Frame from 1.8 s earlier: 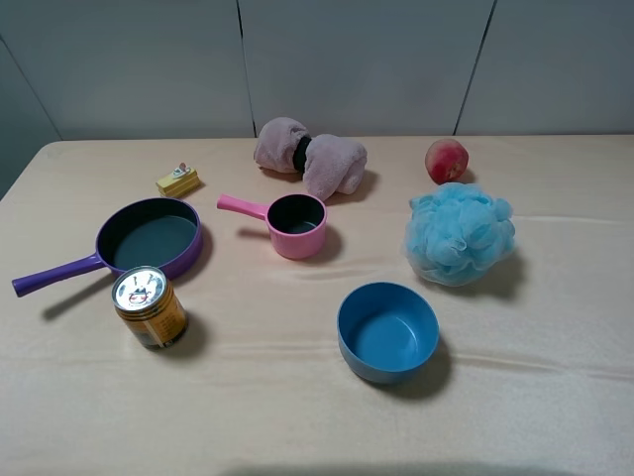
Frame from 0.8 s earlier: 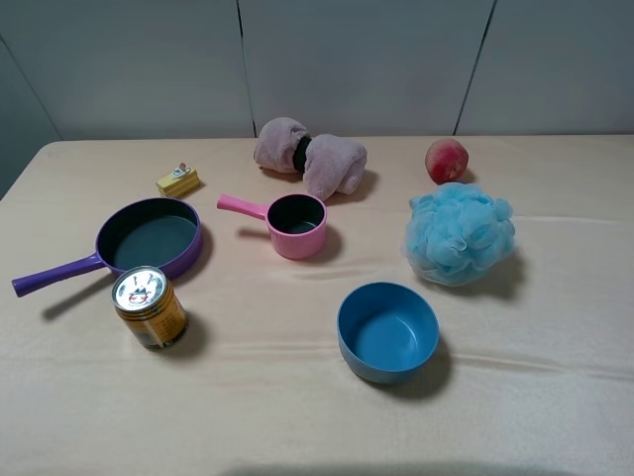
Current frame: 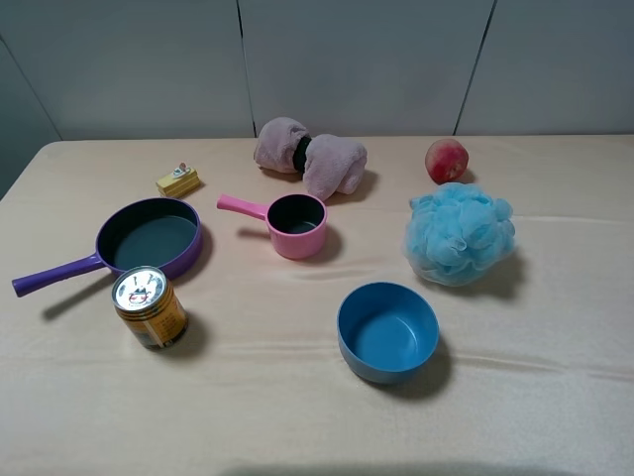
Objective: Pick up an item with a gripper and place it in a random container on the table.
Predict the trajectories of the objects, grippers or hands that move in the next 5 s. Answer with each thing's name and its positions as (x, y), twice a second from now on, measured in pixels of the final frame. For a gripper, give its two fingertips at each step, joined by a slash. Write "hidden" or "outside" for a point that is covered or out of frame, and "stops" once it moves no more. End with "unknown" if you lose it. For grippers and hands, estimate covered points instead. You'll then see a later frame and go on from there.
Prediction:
black robot gripper: outside outside outside outside outside outside (444, 100)/(509, 92) (427, 128)/(484, 118) (423, 147)/(476, 135) (423, 160)/(475, 148) (425, 164)/(475, 151)

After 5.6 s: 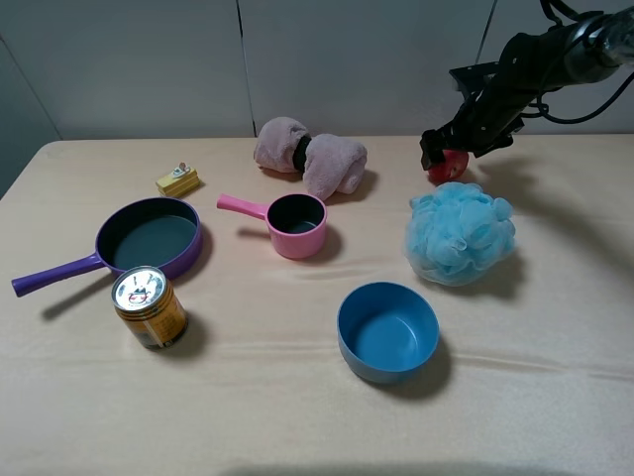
red peach: (447, 161) (449, 162) (450, 162) (453, 137) (411, 128) (335, 152) (302, 169) (302, 190) (303, 193) (302, 198) (300, 209)
black robot gripper: (427, 169)/(475, 156) (430, 168)/(470, 157) (432, 168)/(467, 158) (433, 145)/(471, 134) (390, 137)/(431, 122) (314, 164)/(355, 140) (282, 183)/(321, 156) (283, 203)/(320, 176) (285, 207)/(321, 179) (284, 210)/(322, 179) (280, 213)/(326, 176)

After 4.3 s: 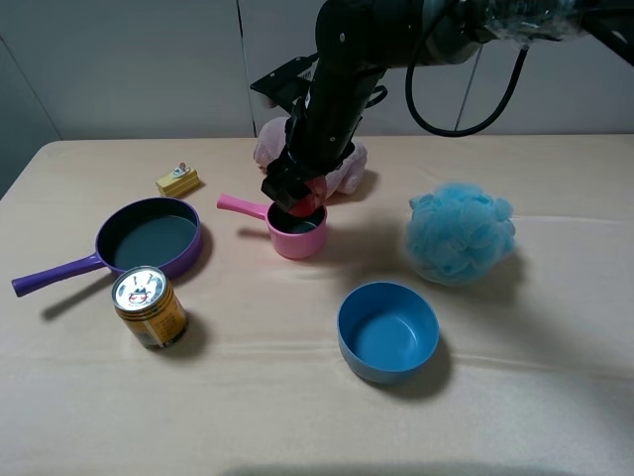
red peach: (303, 194) (301, 205) (299, 216) stops
black robot gripper: (285, 209)/(321, 180) (281, 212)/(324, 177) (277, 215)/(328, 173) (280, 206)/(333, 162) (285, 193)/(338, 148) (357, 189)/(392, 178) (505, 206)/(554, 209) (599, 218)/(632, 226) outside outside outside

